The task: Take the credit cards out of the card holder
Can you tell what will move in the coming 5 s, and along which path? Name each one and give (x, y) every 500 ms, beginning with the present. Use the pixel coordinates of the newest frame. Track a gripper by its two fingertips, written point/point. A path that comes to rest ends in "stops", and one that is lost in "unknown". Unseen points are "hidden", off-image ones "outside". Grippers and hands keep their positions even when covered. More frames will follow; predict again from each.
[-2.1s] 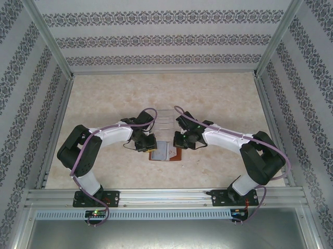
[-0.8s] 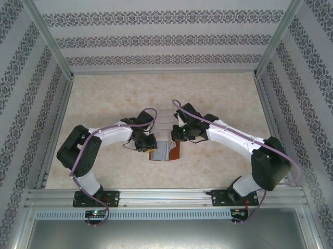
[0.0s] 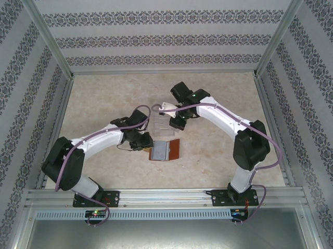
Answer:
robot's left gripper: (148, 147)/(151, 146) (139, 151)/(141, 150) (134, 153)/(137, 152) (133, 153)/(136, 152) (133, 153)/(136, 152) (133, 153)/(136, 152) (134, 153)/(136, 151) (145, 145)/(148, 144) (151, 146)/(153, 145) (150, 151)/(151, 151) (151, 151)/(152, 151)
robot's right gripper: (172, 125)/(172, 125) (166, 119)/(166, 119) (163, 122)/(163, 122) (164, 128)/(164, 128) (164, 129)/(163, 127) (165, 124)/(164, 120) (164, 128)/(164, 125) (163, 123)/(166, 120) (159, 137)/(163, 137) (155, 141)/(158, 142) (154, 146)/(158, 147)

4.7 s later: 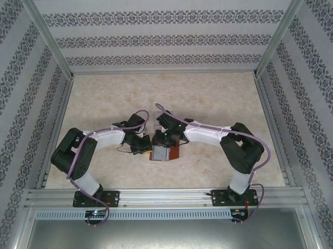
robot's left gripper: (151, 151)/(151, 151) (151, 151)/(152, 151) (152, 151)/(152, 151) (152, 151)/(152, 151) (152, 151)/(153, 151) (153, 151)/(154, 151) (153, 151)/(154, 151) (153, 151)/(154, 151) (153, 151)/(154, 150) (158, 147)/(159, 146) (160, 149)/(160, 149)
robot's right gripper: (154, 144)/(158, 145) (155, 149)/(159, 150) (159, 149)/(165, 150) (164, 150)/(172, 150) (170, 151)/(178, 150) (176, 153)/(187, 151) (178, 153)/(188, 150) (177, 147)/(186, 145) (169, 148)/(173, 148) (166, 148)/(171, 149) (164, 147)/(169, 149)

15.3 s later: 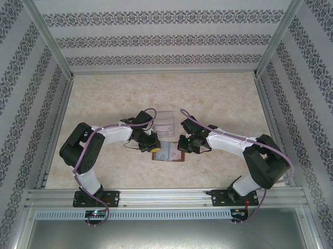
white floral credit card: (176, 151) (174, 150) (174, 150) (173, 142) (168, 131) (165, 125) stops
robot's left gripper: (159, 150)/(160, 149) (159, 150)/(160, 149) (159, 150)/(160, 149) (159, 150)/(160, 149) (157, 147)/(158, 146) (147, 147)/(149, 146) (143, 145)/(145, 144) (143, 147)/(145, 146) (143, 147)/(145, 146) (144, 145)/(146, 144) (145, 145)/(147, 144)
robot's right gripper: (181, 149)/(181, 149) (175, 147)/(176, 148) (175, 148)/(175, 148) (174, 138)/(175, 138) (171, 130)/(171, 130) (166, 125)/(166, 125) (166, 126)/(166, 126) (165, 129)/(165, 129) (163, 129)/(164, 126) (165, 122)/(166, 116) (164, 122)/(165, 117)

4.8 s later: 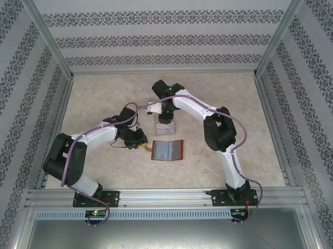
robot's left gripper: (145, 145)/(147, 144) (145, 145)/(147, 144) (148, 140)/(149, 140) (154, 146)/(156, 145) (154, 149)/(155, 148) stops
robot's right gripper: (164, 121)/(165, 116) (164, 122)/(165, 116) (165, 117)/(168, 112) (170, 126)/(174, 125) (163, 137)/(165, 138) (159, 146)/(161, 147) (161, 151)/(164, 152) (163, 150)/(169, 151) (166, 150)/(175, 150) (172, 150)/(175, 150) (176, 150)/(176, 150)

